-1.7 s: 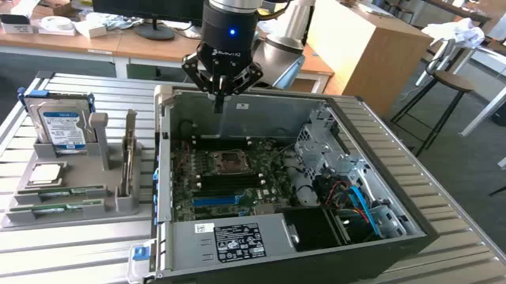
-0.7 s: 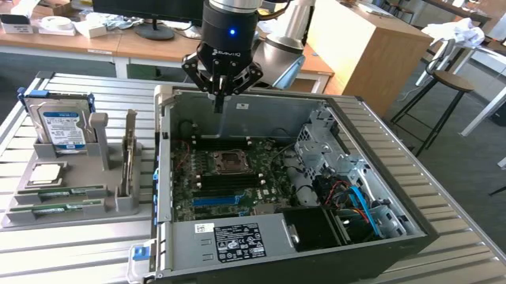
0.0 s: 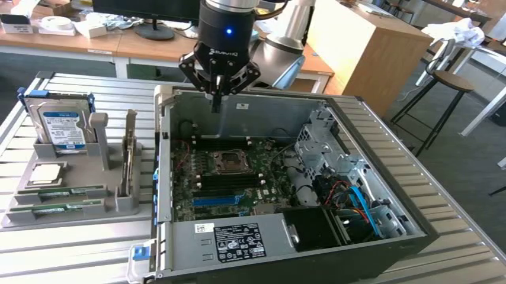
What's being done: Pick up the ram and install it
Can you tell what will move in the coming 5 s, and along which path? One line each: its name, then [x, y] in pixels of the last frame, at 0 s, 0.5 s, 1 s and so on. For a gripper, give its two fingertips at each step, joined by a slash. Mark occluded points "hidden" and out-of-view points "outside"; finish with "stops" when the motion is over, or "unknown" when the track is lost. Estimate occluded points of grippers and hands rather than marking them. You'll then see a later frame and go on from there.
gripper: [214, 110]/[214, 110] [208, 109]/[208, 109] [201, 109]/[201, 109] [194, 109]/[194, 109] [186, 108]/[186, 108] [178, 108]/[178, 108] [170, 108]/[170, 108] [160, 107]/[160, 107] [149, 107]/[149, 107] [139, 106]/[139, 106] [128, 106]/[128, 106]

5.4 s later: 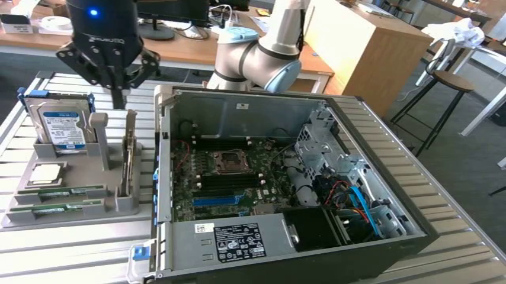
gripper: [119, 105]/[119, 105] [109, 105]/[109, 105] [99, 105]/[99, 105] [88, 104]/[88, 104] [77, 104]/[77, 104] [67, 104]/[67, 104] [57, 103]/[57, 103] [50, 103]/[50, 103] stops

